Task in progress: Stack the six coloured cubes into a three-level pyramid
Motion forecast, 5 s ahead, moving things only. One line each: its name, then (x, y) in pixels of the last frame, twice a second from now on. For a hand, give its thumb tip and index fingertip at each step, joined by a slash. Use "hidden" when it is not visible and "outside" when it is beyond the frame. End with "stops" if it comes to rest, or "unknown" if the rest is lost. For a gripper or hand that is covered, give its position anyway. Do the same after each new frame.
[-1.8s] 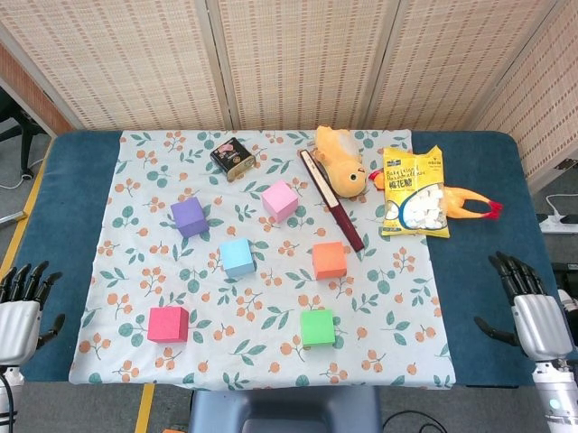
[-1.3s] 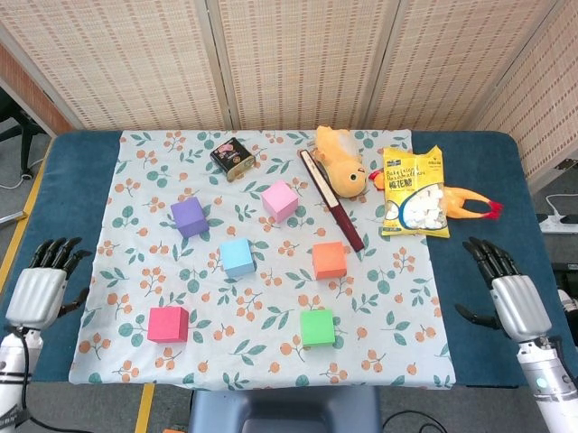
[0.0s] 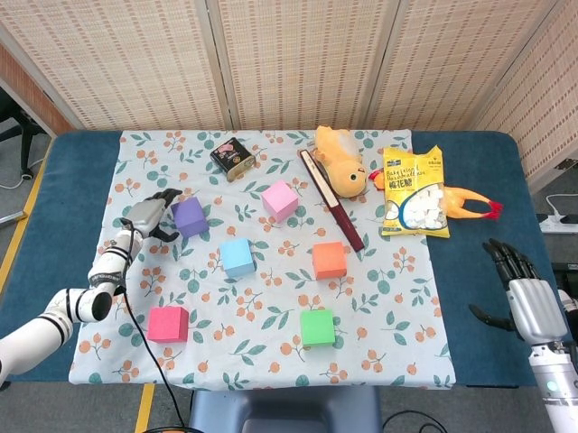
purple cube: (190, 217) (190, 216) (181, 224) (181, 247) (197, 259) (207, 256) stops
left robot hand: (178, 234)/(182, 192) (184, 228)/(187, 196) (174, 237)/(179, 205) (171, 262)/(182, 228) (187, 273)/(200, 241) (197, 270)/(211, 237) stops
right robot hand: (470, 306)/(483, 244) (471, 307)/(486, 245) (468, 307)/(482, 246) (467, 310)/(480, 248) (471, 312)/(486, 250) (475, 313)/(491, 251) (477, 312)/(493, 251) (478, 313)/(495, 251) stops

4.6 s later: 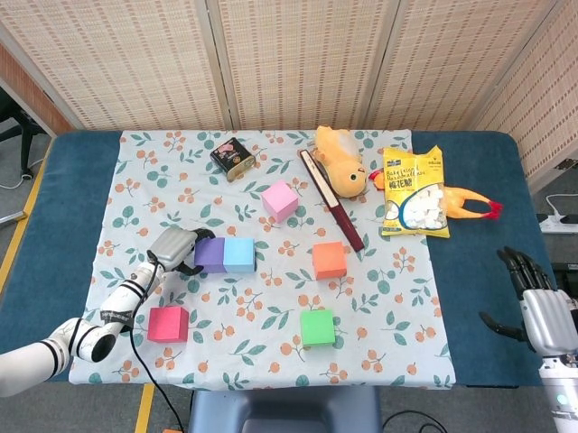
orange cube: (329, 261) (329, 261) (329, 261) (329, 261) (329, 261) (329, 261) (324, 259) (306, 256) (285, 254) (275, 254) (272, 254)
left robot hand: (202, 268)/(215, 235) (201, 269)/(215, 236) (190, 268)/(204, 224) (145, 269)/(153, 229) (128, 273)/(134, 235) (131, 275)/(137, 238) stops
right robot hand: (480, 313)/(498, 251) (480, 313)/(499, 251) (470, 309)/(483, 246) (399, 291)/(394, 232) (353, 279)/(337, 229) (340, 276)/(325, 237) (335, 275)/(324, 239) (315, 271)/(306, 235) (294, 268)/(285, 234) (284, 268)/(275, 234) (281, 268)/(272, 235)

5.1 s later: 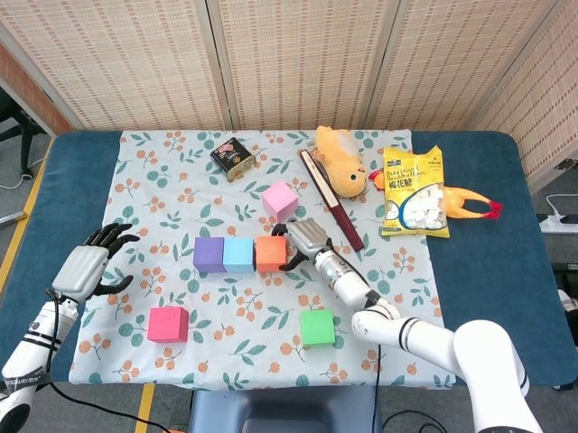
right robot hand: (280, 268)/(272, 235) (278, 268)/(271, 235) (276, 268)/(269, 235) (276, 268)/(268, 235) (275, 268)/(267, 235) (273, 269)/(262, 229) (275, 267)/(261, 219) (275, 269)/(263, 220) (292, 256)/(281, 206) (287, 253)/(275, 204) (281, 254)/(269, 205)

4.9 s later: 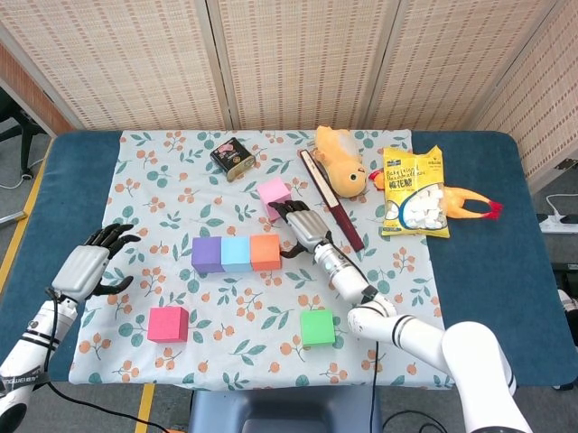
red cube: (168, 325) (168, 325) (168, 325) (168, 325) (168, 325) (168, 324) (167, 309) (179, 267) (207, 242) (211, 242) (211, 244)
left robot hand: (132, 276)/(139, 238) (129, 278)/(137, 240) (127, 294)/(139, 260) (139, 326)/(156, 279) (151, 340)/(172, 292) (160, 345)/(182, 301) (162, 326)/(174, 289) (173, 284)/(184, 246) (201, 256)/(217, 220) (207, 255)/(222, 220) (208, 257)/(222, 222)
right robot hand: (281, 253)/(269, 205) (279, 254)/(267, 206) (311, 250)/(301, 196) (363, 245)/(361, 187) (378, 245)/(378, 187) (382, 246)/(383, 188) (392, 247)/(396, 189) (413, 249)/(420, 189) (421, 255)/(429, 193) stops

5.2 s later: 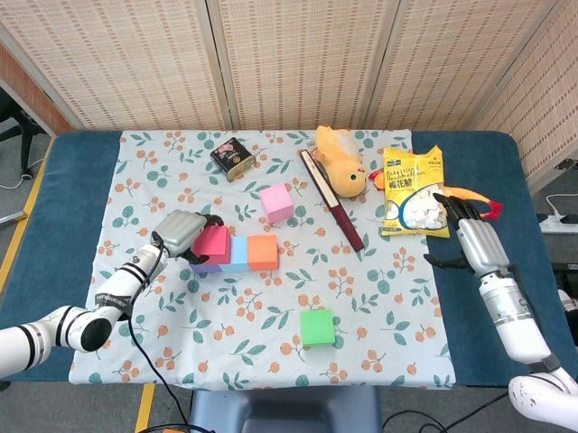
left robot hand: (208, 257)/(222, 223) (207, 256)/(222, 223) (206, 256)/(220, 222) (207, 256)/(221, 222) (208, 256)/(222, 222) (210, 256)/(224, 222) (211, 256)/(224, 222) (212, 256)/(227, 221) (211, 260)/(229, 219) (193, 252)/(209, 209) (159, 247)/(167, 205)
right robot hand: (424, 255)/(433, 194) (425, 255)/(435, 194) (427, 255)/(437, 194) (428, 256)/(437, 194) (429, 256)/(439, 194) (430, 256)/(440, 194) (430, 256)/(440, 194) (431, 255)/(441, 193) (431, 255)/(441, 192) (432, 255)/(443, 192) (415, 250)/(416, 188)

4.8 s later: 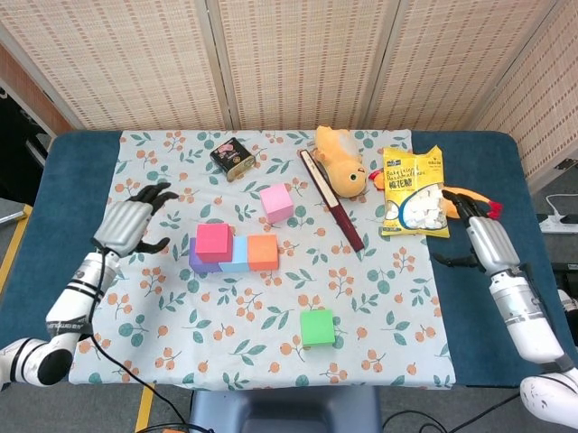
light pink cube: (276, 203) (276, 203) (276, 203) (276, 203) (276, 203) (276, 204) (282, 204) (295, 215) (295, 225) (290, 226) (290, 226)
left robot hand: (168, 239)/(178, 196) (144, 258)/(152, 220) (123, 275)/(128, 240) (114, 280)/(117, 245) (110, 281)/(112, 245) (111, 283)/(113, 247) (115, 283)/(117, 247) (120, 285)/(123, 248) stops
right robot hand: (433, 255)/(443, 191) (389, 243)/(377, 184) (345, 228)/(318, 175) (303, 213)/(284, 164) (287, 224)/(266, 178) (287, 226)/(264, 182) (298, 229)/(274, 185) (322, 239)/(295, 195) (327, 240)/(300, 195) (311, 236)/(282, 194) (304, 238)/(281, 204)

